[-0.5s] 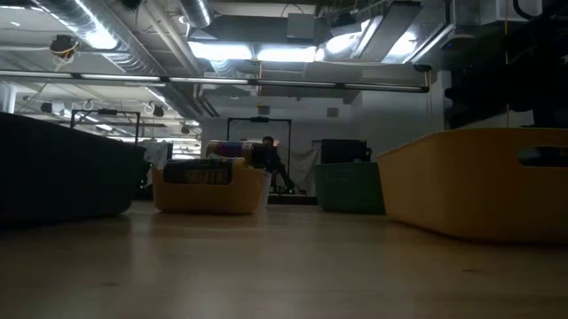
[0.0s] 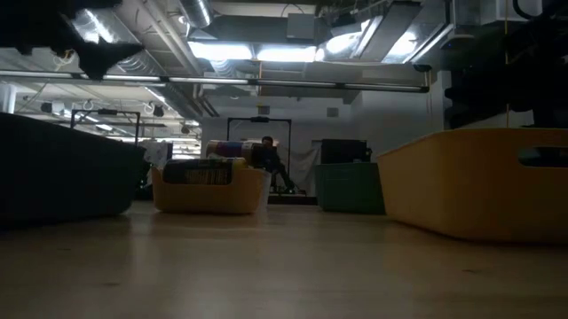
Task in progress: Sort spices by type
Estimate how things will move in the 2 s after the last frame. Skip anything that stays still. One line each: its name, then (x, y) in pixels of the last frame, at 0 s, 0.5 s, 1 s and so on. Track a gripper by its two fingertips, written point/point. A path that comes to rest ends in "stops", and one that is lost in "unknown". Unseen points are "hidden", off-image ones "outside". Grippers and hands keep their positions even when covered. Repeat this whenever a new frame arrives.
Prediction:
robot's left gripper: (143, 42)/outside (151, 89)/(145, 64) (153, 91)/(149, 80) stops

